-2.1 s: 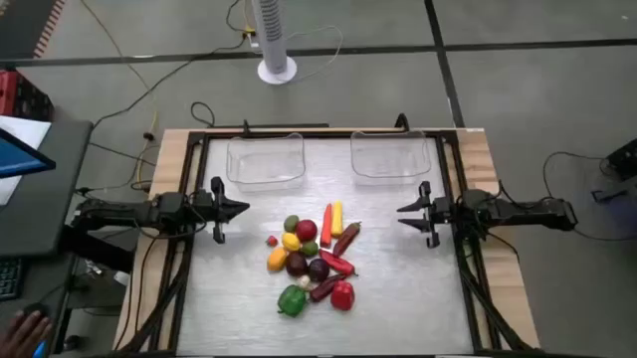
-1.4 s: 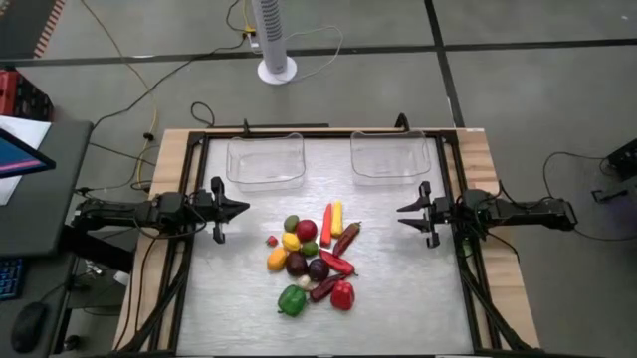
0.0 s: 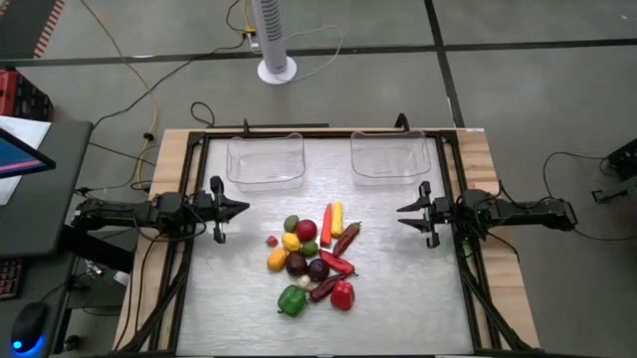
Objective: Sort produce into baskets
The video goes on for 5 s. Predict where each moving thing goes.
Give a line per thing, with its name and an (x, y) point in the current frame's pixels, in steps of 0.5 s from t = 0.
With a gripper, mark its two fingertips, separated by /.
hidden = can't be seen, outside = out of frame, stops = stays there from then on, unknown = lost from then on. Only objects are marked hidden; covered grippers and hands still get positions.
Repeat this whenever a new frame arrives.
robot's left gripper: (250, 206)/(250, 206) (245, 190)/(245, 190) (244, 188)/(244, 188) (238, 176)/(238, 176) (239, 177)/(239, 177) (228, 167)/(228, 167) (221, 165)/(221, 165) (233, 163)/(234, 166) (241, 176)/(242, 181) (242, 181)/(244, 187) (242, 182)/(244, 186)
robot's right gripper: (397, 221)/(396, 211) (397, 221)/(396, 211) (397, 221)/(396, 211) (397, 221)/(396, 211) (397, 218)/(396, 208) (418, 178)/(417, 172) (454, 144)/(450, 143) (420, 143)/(419, 143) (367, 169)/(369, 166) (354, 223)/(358, 206) (355, 241)/(352, 223)

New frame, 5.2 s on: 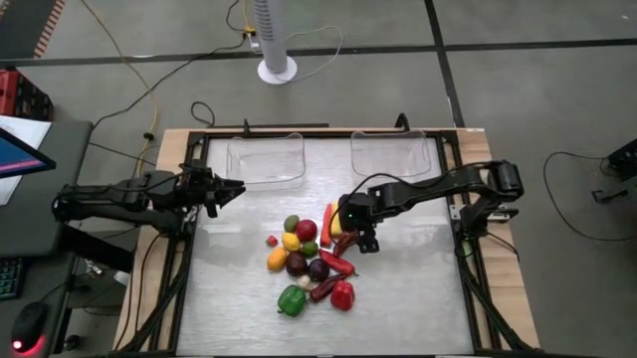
dark red chili pepper: (346, 239) (344, 227) (342, 215) (340, 203) (374, 134) (379, 158) hidden hidden hidden (380, 155) (380, 155)
robot's left gripper: (245, 184)/(247, 189) (248, 189)/(250, 194) (247, 188)/(249, 194) (243, 186)/(243, 191) (239, 172)/(238, 178) (242, 172)/(242, 177) (247, 174)/(248, 179) (250, 183)/(250, 188) (243, 185)/(244, 192) stops
robot's right gripper: (353, 242)/(349, 224) (352, 244)/(348, 228) (357, 238)/(356, 231) (354, 205)/(354, 195) (385, 147)/(391, 139) (390, 145)/(401, 133) (348, 167)/(356, 154) (331, 208)/(341, 196) (334, 240)/(343, 227) (334, 260)/(341, 245) (334, 272)/(343, 250)

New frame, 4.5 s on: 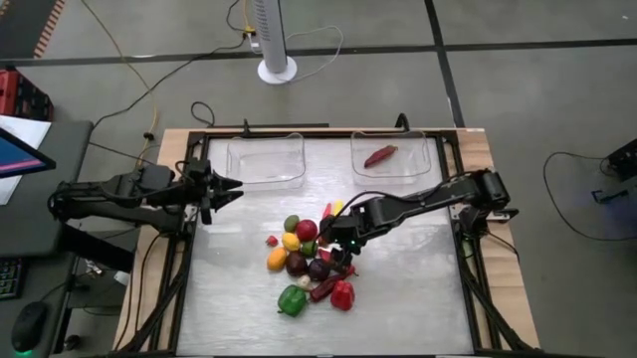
bright red chili pepper: (337, 263) (337, 263) (338, 261) (339, 258) hidden hidden (379, 169) hidden (378, 173) stops
robot's left gripper: (243, 185)/(244, 193) (242, 185)/(244, 193) (241, 181)/(243, 189) (240, 180)/(243, 188) (237, 173)/(239, 180) (239, 173)/(240, 179) (236, 172)/(237, 179) stops
robot's right gripper: (334, 260)/(341, 245) (334, 272)/(343, 250) (337, 271)/(342, 253) (341, 260)/(343, 252) (356, 212)/(361, 202) (374, 159)/(382, 151) (376, 155)/(389, 145) (333, 188)/(345, 178) (335, 214)/(348, 206) (328, 221)/(340, 214) (332, 229)/(341, 222)

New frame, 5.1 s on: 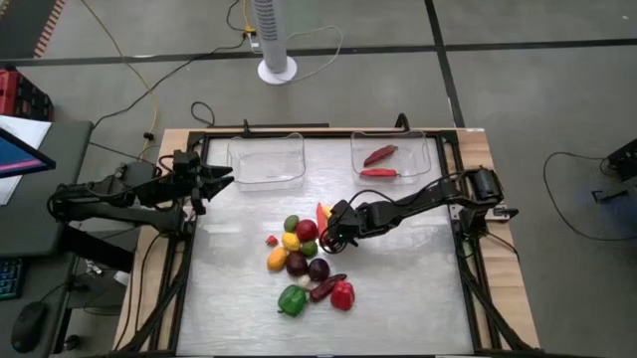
yellow corn cob: (332, 221) (349, 204) (374, 177) (393, 154) (386, 149) (383, 153) (381, 160) (379, 161) (378, 161) hidden hidden
robot's left gripper: (234, 171)/(235, 178) (233, 168)/(234, 175) (232, 164)/(233, 170) (241, 158)/(242, 164) (242, 155)/(242, 160) (248, 168)/(248, 175) (246, 165)/(248, 171) (245, 164)/(248, 171) (246, 166)/(249, 171) (254, 171)/(256, 175) (253, 167)/(255, 170)
robot's right gripper: (334, 230)/(341, 225) (349, 211)/(356, 205) (378, 168)/(387, 164) (388, 158)/(396, 153) (380, 159)/(388, 154) (379, 154)/(389, 151) (374, 163)/(387, 158) (356, 186)/(367, 179) (340, 174)/(350, 166) (341, 171)/(350, 162) (336, 197)/(340, 183)

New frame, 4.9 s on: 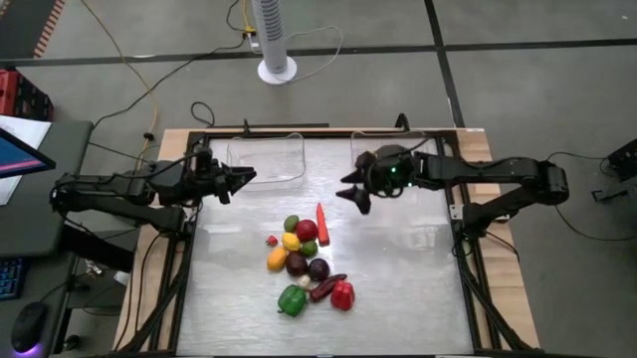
robot's left gripper: (254, 169)/(256, 172) (257, 164)/(260, 166) (269, 185)/(270, 188) (269, 179)/(271, 182) (259, 156)/(264, 159) (263, 158)/(267, 162) (261, 159)/(265, 162) (261, 159)/(265, 161) (263, 161)/(265, 164) (263, 168)/(267, 174) (252, 168)/(256, 174)
robot's right gripper: (336, 194)/(341, 181) (330, 217)/(332, 202) (331, 243)/(336, 229) (335, 245)/(340, 231) (331, 236)/(335, 214) (309, 229)/(310, 207) (307, 240)/(307, 218) (309, 237)/(307, 221) (312, 227)/(311, 213) (303, 215)/(305, 201) (302, 220)/(309, 199)

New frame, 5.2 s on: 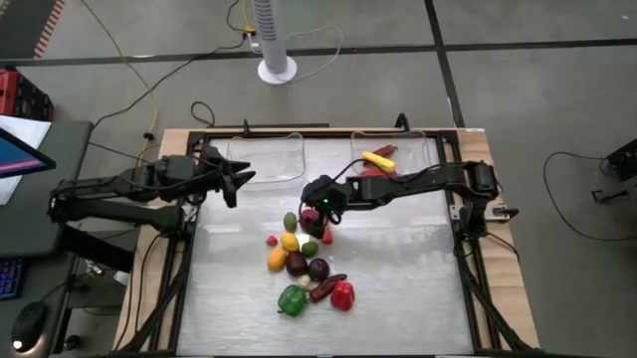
red tomato: (310, 220) (311, 222) (306, 216) (294, 194) (285, 164) (280, 145) (279, 146) (284, 161) (281, 171) (277, 166) (283, 166)
robot's right gripper: (299, 220)/(306, 199) (307, 230)/(312, 210) (310, 225)/(313, 209) (285, 190)/(295, 182) (279, 166)/(289, 164) (275, 140)/(287, 130) (272, 149)/(287, 135) (311, 199)/(323, 183) (323, 232)/(335, 221) (324, 233)/(335, 223) (328, 224)/(331, 221)

